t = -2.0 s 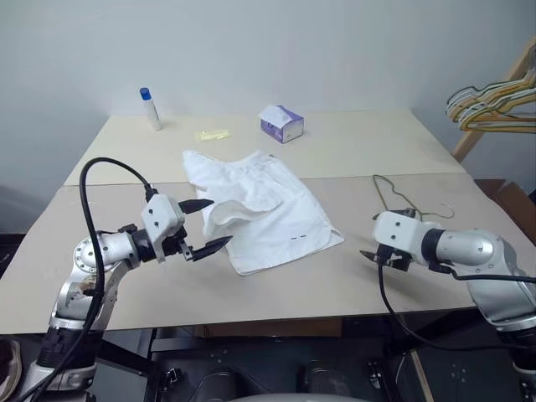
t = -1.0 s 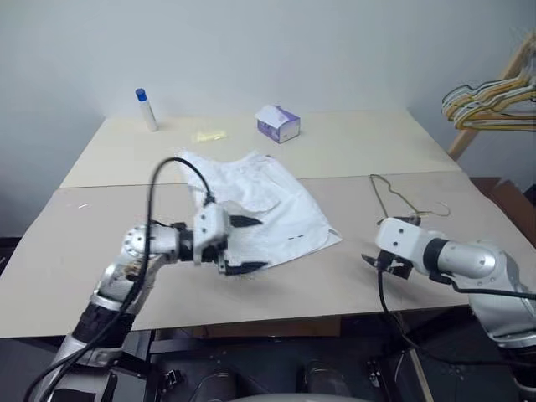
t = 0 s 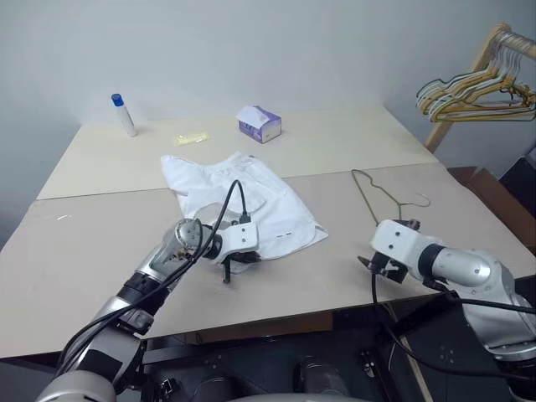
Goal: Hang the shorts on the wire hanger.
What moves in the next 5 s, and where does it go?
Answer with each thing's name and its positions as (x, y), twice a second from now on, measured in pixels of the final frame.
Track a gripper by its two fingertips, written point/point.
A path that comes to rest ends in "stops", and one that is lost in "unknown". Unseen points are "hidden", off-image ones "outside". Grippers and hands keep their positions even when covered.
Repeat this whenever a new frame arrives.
white shorts: (245, 209) (214, 213) (196, 218) (191, 219) (191, 219) (188, 222) (176, 237) (170, 258) (173, 256) (202, 235) (250, 221)
green wire hanger: (388, 209) (391, 209) (401, 212) (395, 211) (395, 211) (394, 211) (391, 210) (404, 214) (408, 215) (406, 214) (391, 208)
left gripper: (260, 255)/(261, 259) (182, 251)/(183, 255) (169, 245)/(170, 264) (191, 253)/(195, 288) (208, 262)/(225, 286) (221, 281)/(223, 286) (193, 304)/(196, 309) (158, 341)/(158, 347) (152, 333)/(152, 339) (165, 288)/(165, 293) (184, 259)/(184, 264)
right gripper: (357, 256)/(375, 226) (349, 255)/(365, 224) (346, 253)/(362, 222) (347, 257)/(364, 227) (346, 251)/(364, 221) (341, 246)/(358, 216) (305, 236)/(315, 205) (252, 239)/(247, 215) (251, 230)/(249, 226) (279, 220)/(279, 216) (319, 236)/(319, 231)

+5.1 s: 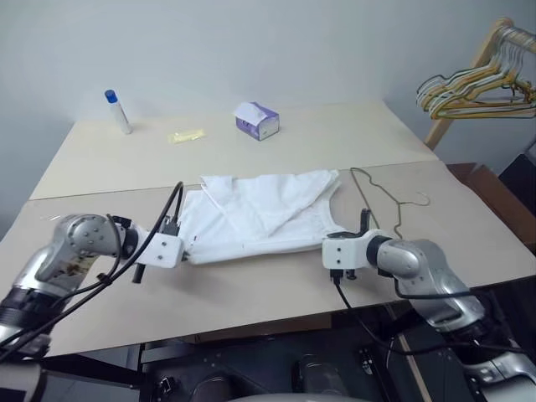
white shorts: (260, 218) (256, 228) (253, 117) (239, 197) (235, 236) (236, 247) (232, 249) stops
green wire hanger: (388, 207) (394, 211) (387, 209) (390, 210) (404, 214) (402, 213) (396, 211) (389, 209) (388, 209) (361, 185) (316, 144)
left gripper: (188, 253)/(188, 258) (199, 226)/(199, 231) (173, 77)/(174, 82) (161, 227)/(161, 233) (158, 307)/(154, 320) (172, 305)/(165, 336) (211, 254)/(213, 291) (250, 203)/(262, 246) (249, 205)/(261, 249) (255, 188)/(262, 220) (266, 155)/(263, 170)
right gripper: (327, 239)/(327, 234) (322, 201)/(322, 196) (332, 73)/(334, 68) (308, 201)/(309, 196) (312, 261)/(309, 250) (332, 278)/(326, 252) (345, 250)/(355, 232) (358, 222)/(384, 211) (367, 227)/(380, 222) (353, 213)/(357, 210) (324, 190)/(328, 187)

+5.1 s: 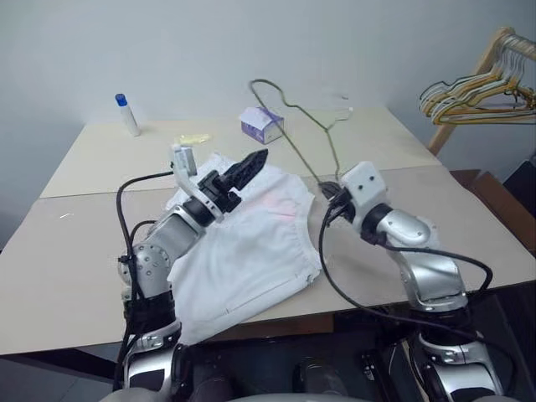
green wire hanger: (307, 136) (270, 149) (264, 153) (247, 144) (225, 131) (233, 128) (240, 126) (294, 117) (360, 107) (370, 175) (367, 231)
left gripper: (268, 149)/(264, 160) (264, 145)/(261, 154) (257, 151)/(255, 157) (235, 143)/(233, 148) (198, 129)/(196, 135) (206, 128)/(204, 133) (214, 126)/(212, 131) (207, 149)/(212, 164) (198, 178)/(213, 204) (199, 215)/(208, 251) (209, 238)/(211, 279)
right gripper: (318, 186)/(322, 183) (294, 201)/(296, 197) (286, 210)/(295, 197) (292, 223)/(308, 198) (309, 233)/(312, 212) (293, 231)/(297, 216) (278, 229)/(281, 220) (311, 213)/(313, 209) (353, 196)/(354, 193) (373, 246)/(374, 242) (378, 286)/(380, 283)

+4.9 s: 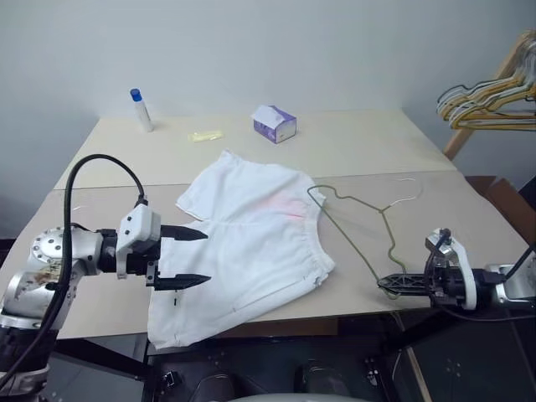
white shorts: (237, 248) (235, 249) (235, 249) (235, 248) (237, 247) (247, 243) (249, 238) (236, 243) (227, 248) (220, 251) (219, 253)
green wire hanger: (366, 229) (373, 239) (369, 239) (353, 236) (345, 223) (345, 204) (323, 180) (277, 181) (252, 189) (244, 193) (240, 190)
left gripper: (209, 237)/(211, 278) (211, 240)/(213, 281) (213, 242)/(214, 283) (213, 244)/(216, 285) (215, 245)/(220, 285) (216, 243)/(222, 283) (204, 195)/(215, 237) (194, 158)/(203, 200) (198, 163)/(201, 196) (206, 178)/(206, 196) (207, 192)/(209, 197)
right gripper: (377, 285)/(379, 281) (383, 291)/(384, 288) (379, 291)/(380, 288) (370, 290)/(372, 286) (364, 273)/(366, 270) (357, 250)/(359, 247) (344, 229)/(346, 226) (318, 220)/(321, 217) (304, 221)/(307, 217) (300, 223)/(302, 219) (299, 219)/(302, 215)

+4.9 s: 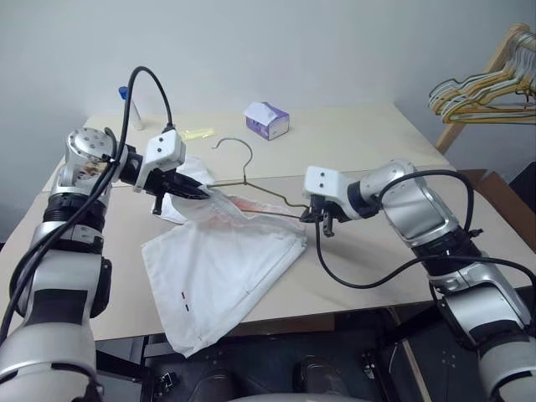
white shorts: (219, 253) (218, 253) (213, 252) (211, 252) (221, 247) (232, 241) (234, 240) (236, 239) (238, 238) (240, 239) (242, 240)
green wire hanger: (240, 190) (238, 187) (231, 172) (228, 167) (225, 163) (222, 159) (223, 164) (226, 166) (229, 168) stops
left gripper: (207, 192)/(209, 197) (205, 189)/(207, 194) (194, 178)/(197, 183) (190, 173)/(193, 177) (185, 172)/(188, 176) (181, 170)/(183, 174) (184, 172)/(187, 176) (188, 172)/(190, 176) (192, 173)/(194, 177) stops
right gripper: (299, 220)/(301, 217) (302, 211)/(310, 199) (314, 196)/(329, 173) (284, 235)/(298, 222) (295, 212)/(303, 204) (307, 189)/(309, 186) (299, 184)/(302, 180) (289, 178)/(293, 173) (279, 172)/(284, 166) (276, 180)/(282, 167) (275, 183)/(279, 175)

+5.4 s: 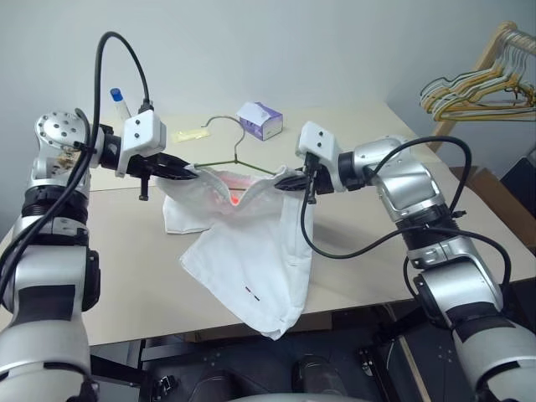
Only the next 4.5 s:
white shorts: (243, 241) (248, 232) (316, 217) (400, 199) (460, 192) (473, 199) (473, 202) (473, 203) (478, 209) (484, 216)
green wire hanger: (234, 169) (249, 157) (350, 156) (472, 156) hidden hidden hidden hidden hidden hidden
left gripper: (196, 173)/(198, 177) (177, 98)/(195, 135) (195, 101)/(215, 143) (223, 124)/(241, 165) (233, 128)/(251, 168) (234, 130)/(252, 169) (235, 131)/(253, 171) (237, 131)/(254, 172) (216, 152)/(235, 189) (190, 180)/(211, 211)
right gripper: (274, 186)/(277, 182) (286, 183)/(289, 179) (365, 179)/(368, 175) (460, 175)/(463, 170) outside outside outside outside outside (395, 117)/(448, 111)

